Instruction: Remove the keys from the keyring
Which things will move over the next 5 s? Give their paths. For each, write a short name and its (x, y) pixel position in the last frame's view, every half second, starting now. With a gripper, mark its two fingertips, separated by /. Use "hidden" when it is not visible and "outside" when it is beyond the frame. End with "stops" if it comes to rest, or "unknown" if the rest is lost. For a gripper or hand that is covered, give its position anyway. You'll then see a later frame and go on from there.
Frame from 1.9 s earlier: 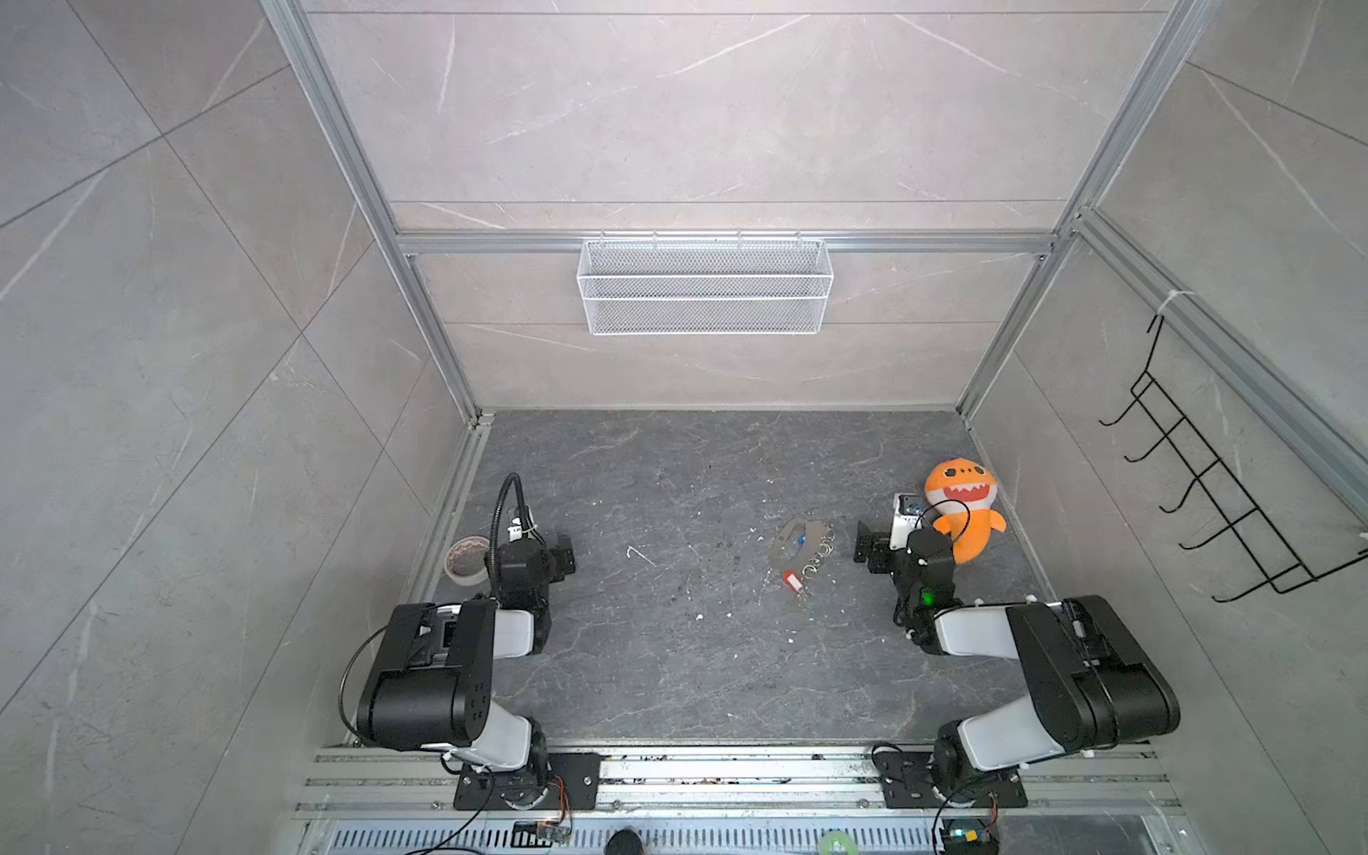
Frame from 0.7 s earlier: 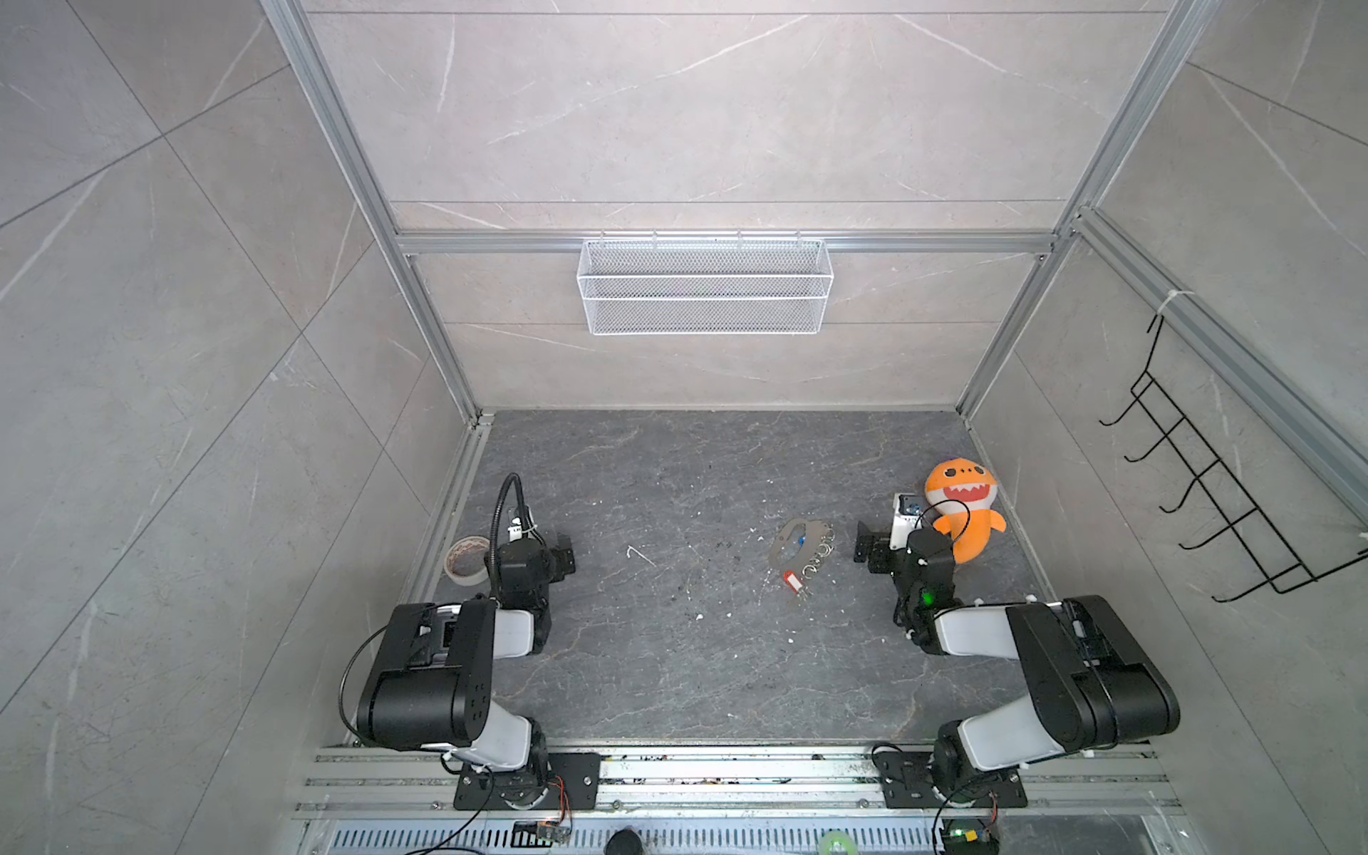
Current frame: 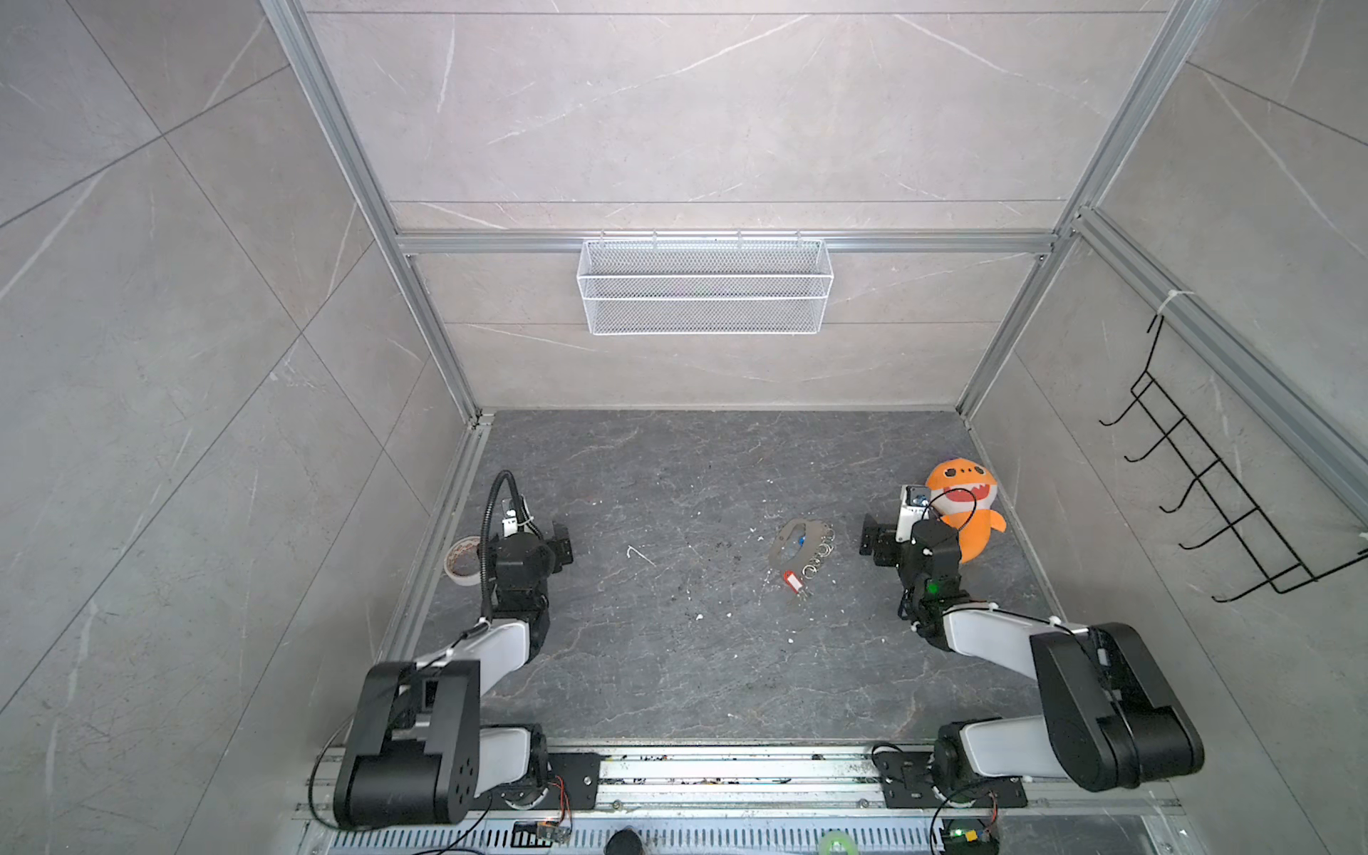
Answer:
flat metal keyring plate: (804, 547) (804, 547) (804, 547) (804, 547) (804, 547) (800, 548) (792, 546) (773, 531) (751, 524) (740, 526) (734, 522)
red-headed key: (795, 581) (795, 581) (795, 581) (795, 581) (795, 581) (795, 583) (795, 586) (792, 576) (774, 573) (762, 571) (759, 576)
left gripper: (558, 524)/(564, 524) (532, 498)/(545, 507) (577, 500)/(588, 511) (681, 529)/(683, 537) (729, 541)/(730, 549) (755, 549)/(755, 556) (752, 549)/(752, 555) (736, 546)/(736, 554) (726, 537)/(728, 549) (721, 531)/(723, 545) (713, 525)/(715, 540)
right gripper: (866, 519)/(872, 517) (876, 492)/(887, 479) (829, 528)/(836, 513) (808, 539)/(812, 522) (808, 549)/(811, 533) (805, 557)/(806, 545) (805, 557)/(805, 548) (793, 540)/(793, 533) (772, 531)/(772, 525) (762, 528)/(762, 522) (757, 524)/(757, 518)

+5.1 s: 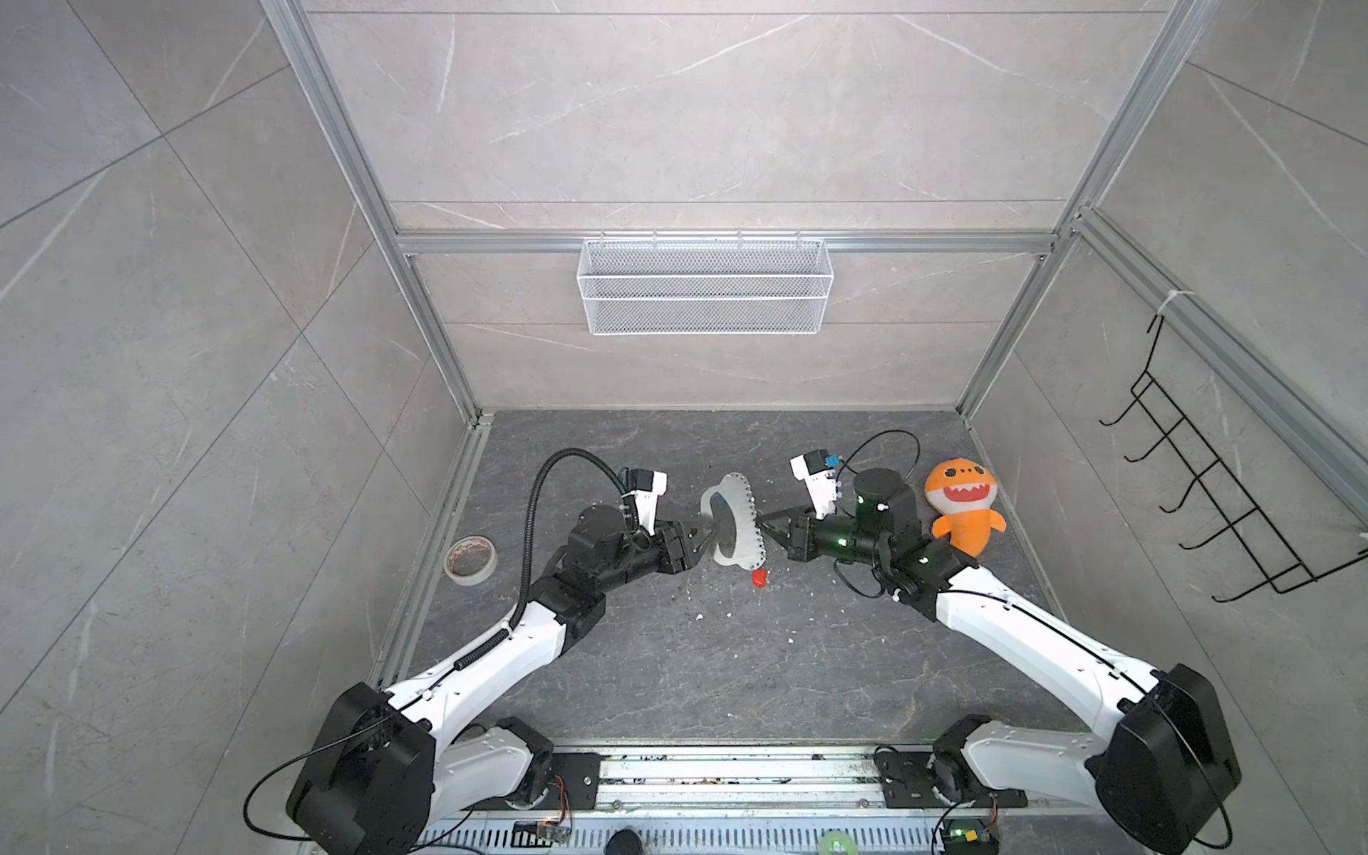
flat metal keyring plate: (733, 522) (725, 517) (715, 521) (693, 517) (684, 518) (682, 519) (682, 519) (680, 517) (680, 523) (686, 553) (706, 592)
red-headed key: (759, 577) (750, 577) (731, 574) (717, 569) (709, 573) (713, 580) stops
left gripper: (712, 524)/(714, 539) (708, 519)/(710, 530) (702, 519)/(704, 525) (682, 515)/(684, 522) (673, 515)/(676, 522) (673, 515)/(676, 522) (672, 515)/(674, 522) (669, 515)/(671, 522) (665, 515)/(668, 523) (662, 513)/(668, 528) (678, 515)/(687, 531)
right gripper: (757, 524)/(757, 517) (752, 519)/(752, 513) (751, 521)/(752, 510) (752, 528)/(759, 516) (737, 554)/(745, 540) (718, 570)/(723, 559) stops

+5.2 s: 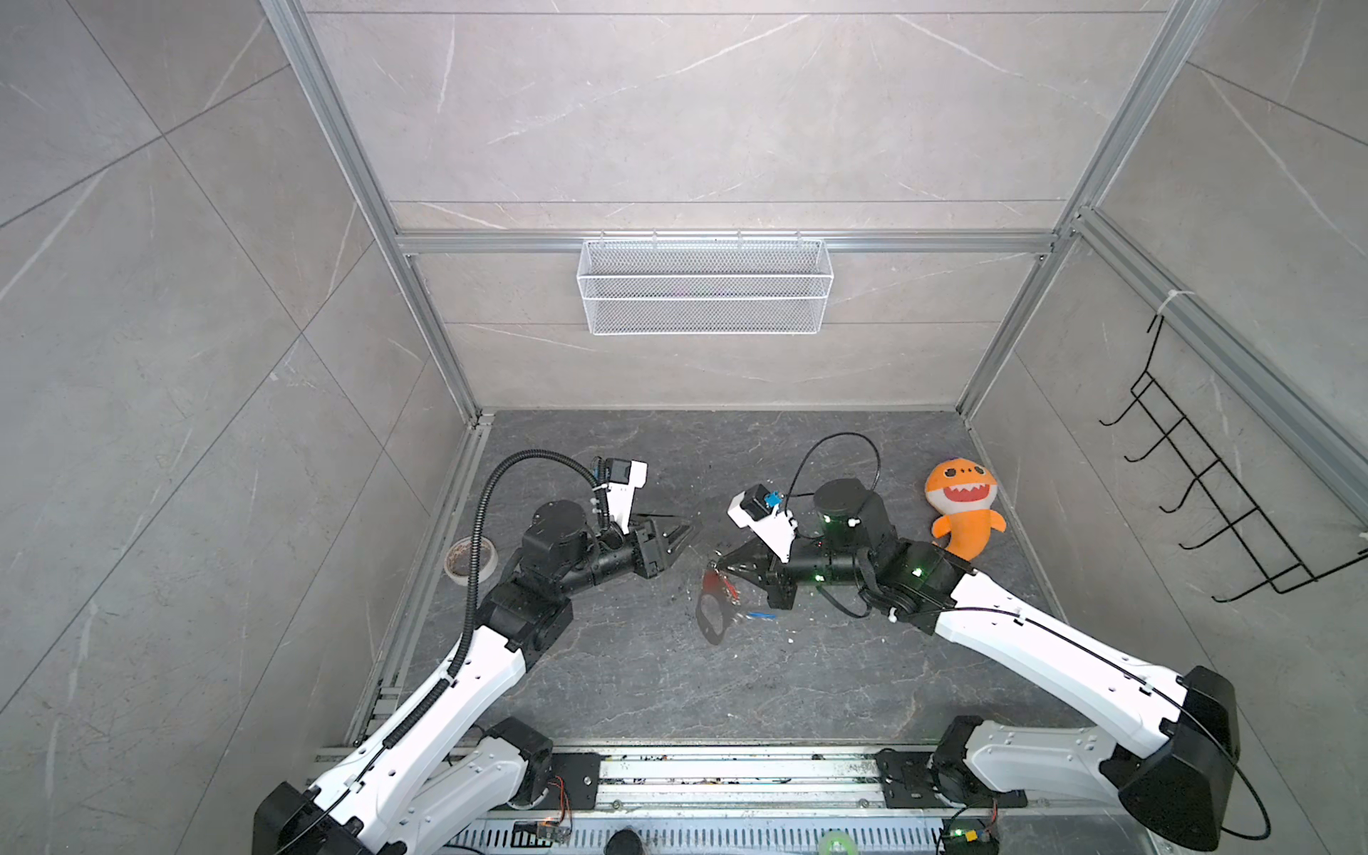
flat metal keyring plate: (714, 607) (722, 593) (727, 598) (725, 587) (723, 585) (714, 575) (708, 570) (705, 571) (710, 577) (719, 600) (723, 595)
blue-tagged key: (761, 618) hidden (757, 620) hidden hidden (695, 609) hidden hidden (708, 595) (716, 628) (714, 618)
left gripper: (684, 515)/(695, 532) (704, 527)/(705, 539) (713, 536)/(713, 549) (722, 542)/(721, 554) (723, 539)/(722, 547) (716, 531)/(716, 536) (708, 526)/(708, 532) (698, 527)/(703, 536) (695, 532)/(705, 545) (710, 550)/(721, 563) (705, 552)/(721, 563)
right gripper: (716, 566)/(716, 560) (725, 560)/(725, 554) (729, 561)/(729, 554) (728, 560)/(729, 553) (729, 550)/(732, 537) (734, 531)/(739, 507) (716, 534)/(715, 517) (714, 537)/(713, 527) (718, 546)/(718, 540) (725, 566)/(725, 560) (726, 564)/(728, 554)

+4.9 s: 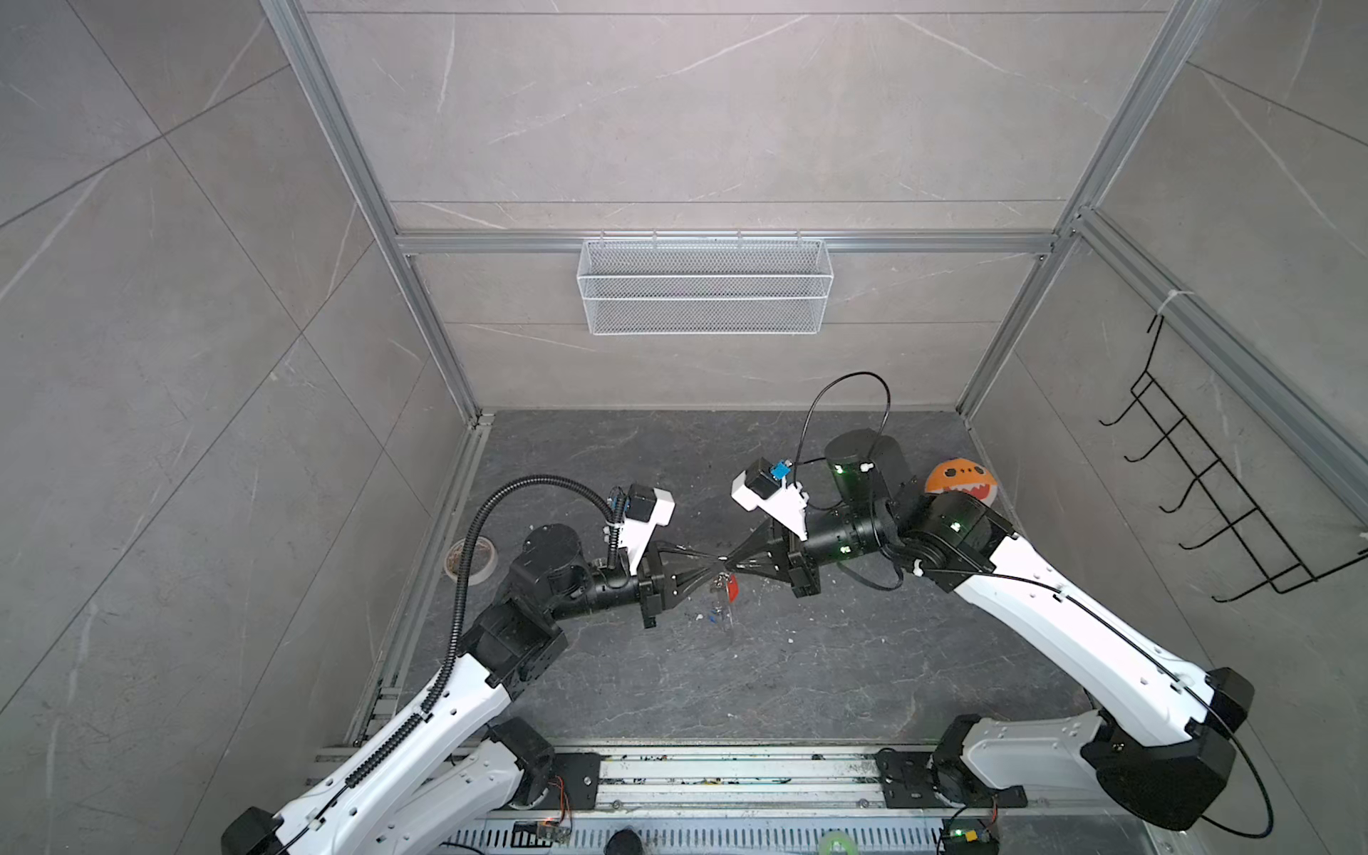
flat metal keyring plate: (725, 598) (716, 581) (716, 577) (703, 579) (705, 581) (727, 586) (727, 611) (737, 613) (737, 607) (728, 600) (725, 590)
red-headed key: (733, 590) (725, 571) (714, 556) (712, 560) (712, 560) (733, 573) (740, 601) (740, 594) (737, 589) (729, 575) (726, 564)
blue-tagged key: (714, 618) hidden hidden (690, 596) (687, 595) (729, 603) hidden hidden hidden (698, 621) (688, 618)
left gripper: (703, 554)/(722, 566) (712, 545)/(714, 551) (705, 530)/(705, 537) (703, 530)/(703, 537) (705, 532)/(705, 538) (699, 541)/(703, 558) (718, 556)/(727, 571) (731, 566)/(733, 575) (732, 562)/(732, 569) (721, 548)/(722, 556) (715, 539)/(716, 545)
right gripper: (725, 566)/(725, 560) (731, 556)/(740, 532) (714, 534)/(718, 515) (710, 537)/(710, 522) (711, 540)/(711, 530) (727, 551)/(727, 545) (735, 575)/(735, 569) (735, 575)/(735, 569) (735, 567)/(735, 560) (731, 554)/(733, 539) (728, 543)/(732, 523)

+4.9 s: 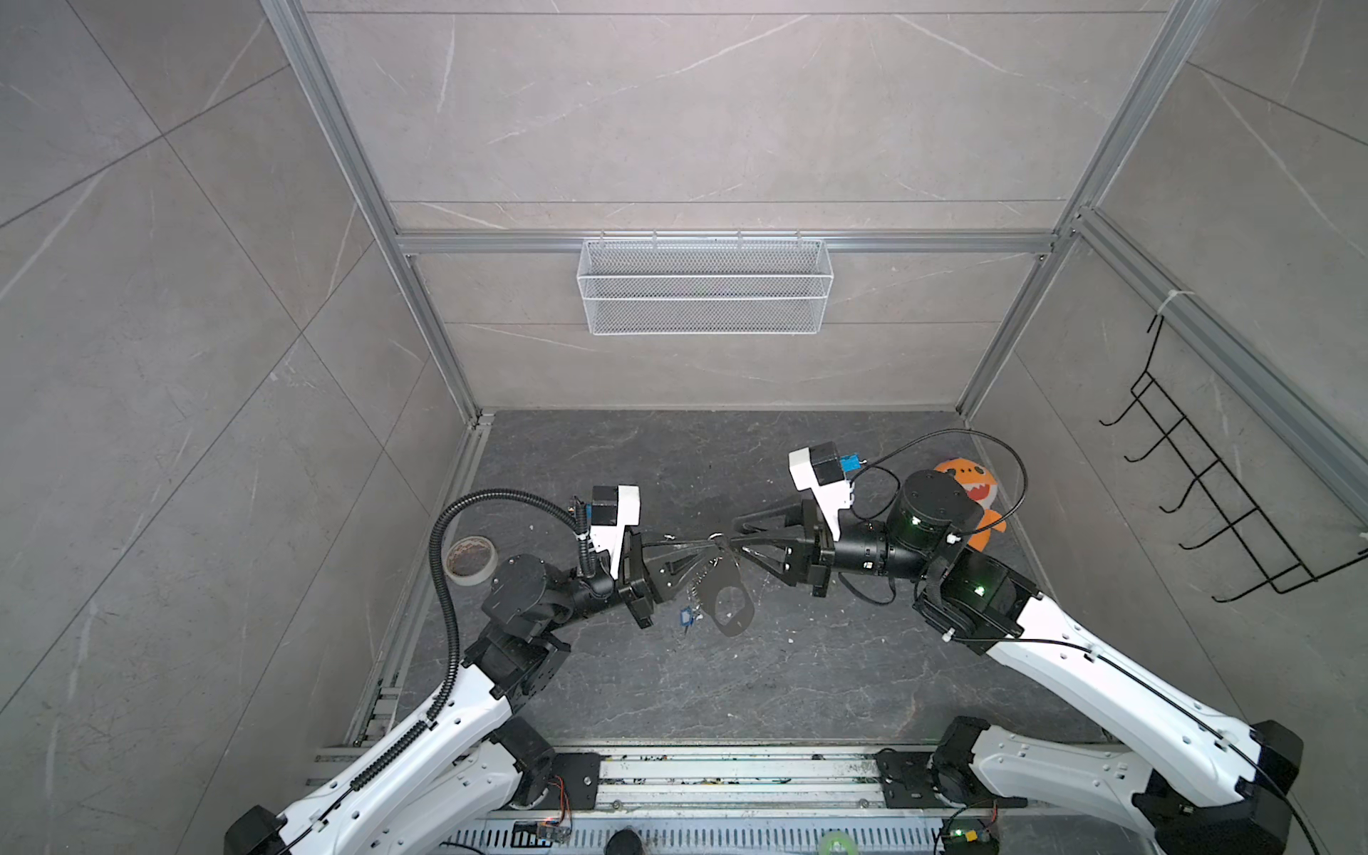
red-headed key: (725, 564) (729, 565) (726, 567) (726, 578) (739, 601) (739, 606) (745, 601) (734, 591) (726, 583) stops
blue-tagged key: (688, 618) hidden (697, 611) (700, 617) (712, 618) (742, 636) (744, 626) hidden hidden hidden (708, 628)
left gripper: (714, 539)/(716, 545) (713, 539)/(714, 546) (708, 541)/(710, 550) (712, 544)/(716, 559) (724, 555)/(731, 568) (732, 565)/(734, 577) (737, 567)/(739, 578) (732, 556)/(733, 564) (728, 550)/(728, 557) stops
right gripper: (731, 545)/(735, 522) (721, 543)/(723, 529) (715, 549)/(716, 540) (722, 561)/(722, 554) (738, 580)/(738, 573) (740, 583)/(740, 577) (743, 581)/(744, 573) (741, 576)/(747, 557) (737, 575)/(745, 549) (727, 583)/(735, 554) (718, 590)/(725, 559)

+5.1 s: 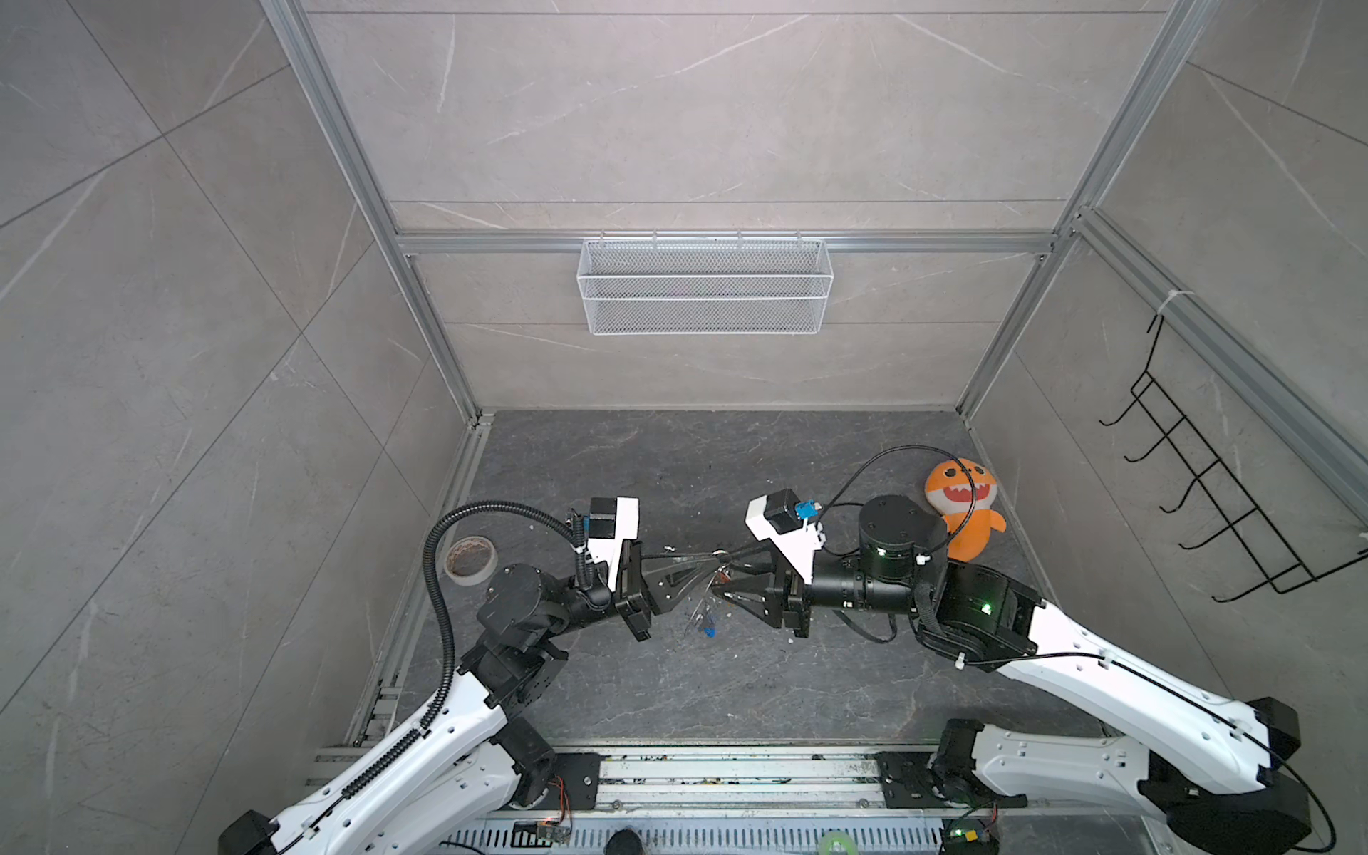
blue-tagged key: (708, 628) (716, 631) hidden (692, 624) hidden hidden (695, 606) (703, 613) (710, 621) (679, 649) hidden

